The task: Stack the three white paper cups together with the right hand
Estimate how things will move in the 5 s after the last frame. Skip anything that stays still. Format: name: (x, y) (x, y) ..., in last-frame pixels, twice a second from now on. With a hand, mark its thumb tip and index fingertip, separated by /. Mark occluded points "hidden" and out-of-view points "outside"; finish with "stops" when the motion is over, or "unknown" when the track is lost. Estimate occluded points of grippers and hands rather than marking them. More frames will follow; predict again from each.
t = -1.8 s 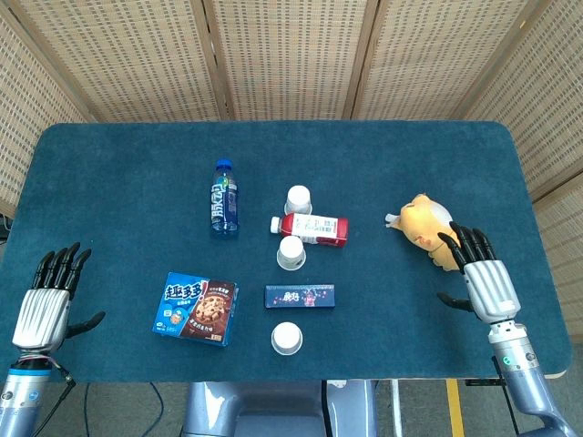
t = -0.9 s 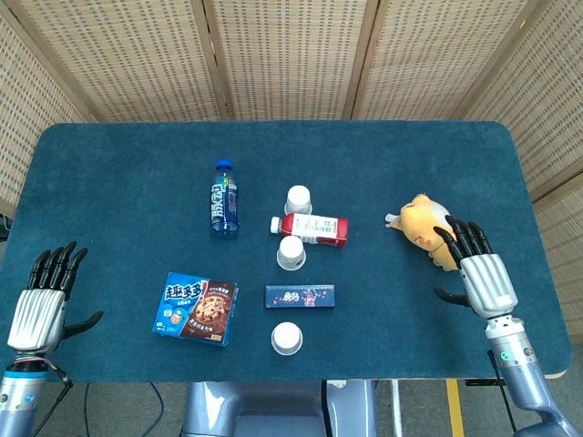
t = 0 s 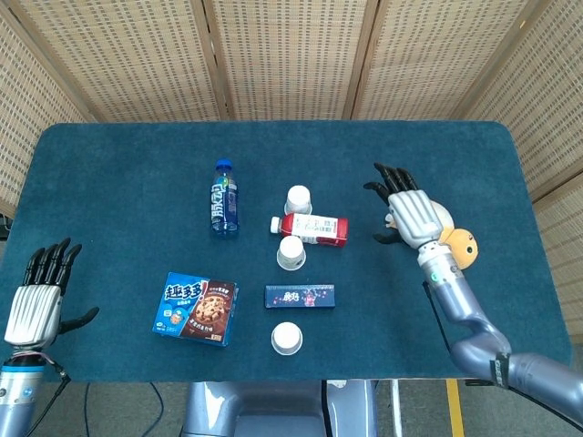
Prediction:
white paper cup: (298, 200) (298, 200) (298, 200) (298, 200) (298, 200) (299, 203) (298, 195) (298, 192) (306, 207) (317, 229) (315, 243)
left robot hand: (98, 309)/(81, 245) (101, 305)/(85, 242) (103, 304)/(89, 241) (104, 305)/(91, 242) (107, 306)/(94, 244) (109, 308)/(98, 246) (107, 307)/(97, 245) (107, 308)/(96, 246) (109, 312)/(99, 249) (112, 315)/(103, 253) (112, 317)/(103, 254)
right robot hand: (373, 236)/(363, 186) (346, 214)/(337, 169) (321, 213)/(309, 172) (309, 214)/(297, 177) (304, 215)/(294, 182) (304, 215)/(296, 187) (304, 204)/(295, 177) (305, 202)/(295, 174) (315, 219)/(303, 188) (326, 242)/(315, 211) (323, 256)/(314, 225)

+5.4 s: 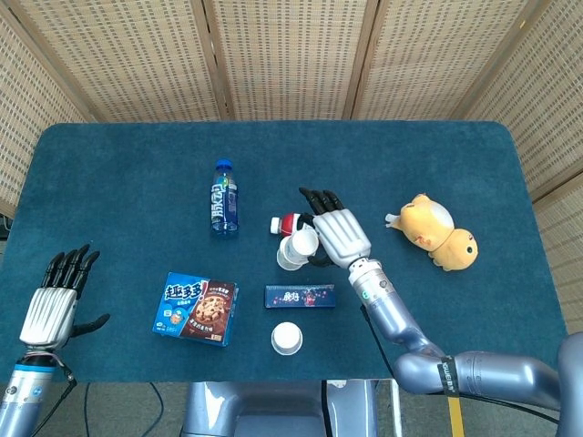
left robot hand: (109, 315)/(99, 252) (110, 315)/(100, 252) (110, 315)/(100, 251) (108, 314)/(97, 251) (105, 315)/(92, 251) (103, 315)/(89, 251) (101, 316)/(86, 252) (100, 315)/(84, 252) (98, 314)/(82, 250) (96, 313)/(77, 249) (96, 313)/(77, 249)
right robot hand: (309, 259)/(299, 229) (300, 259)/(290, 229) (298, 260)/(284, 224) (315, 269)/(297, 225) (341, 288)/(323, 244) (344, 320)/(325, 277) (331, 340)/(311, 298) (317, 343)/(298, 301) (306, 342)/(288, 300) (303, 351)/(284, 308) (300, 358)/(279, 313)

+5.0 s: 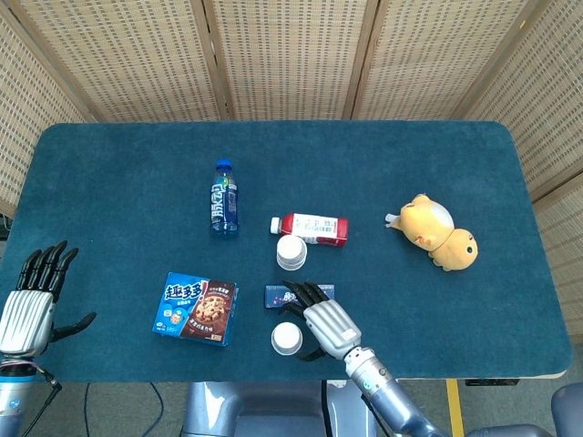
white paper cup: (287, 339) (287, 339) (287, 339) (289, 338) (296, 316) (290, 288) (287, 264) (291, 249) stops
right robot hand: (300, 358)/(279, 313) (296, 359)/(278, 316) (296, 360)/(281, 322) (299, 356)/(289, 328) (307, 336)/(296, 305) (303, 311)/(290, 278) (298, 288)/(285, 254) (297, 269)/(288, 234) (304, 267)/(294, 229) (325, 276)/(313, 233) (375, 292)/(364, 234)

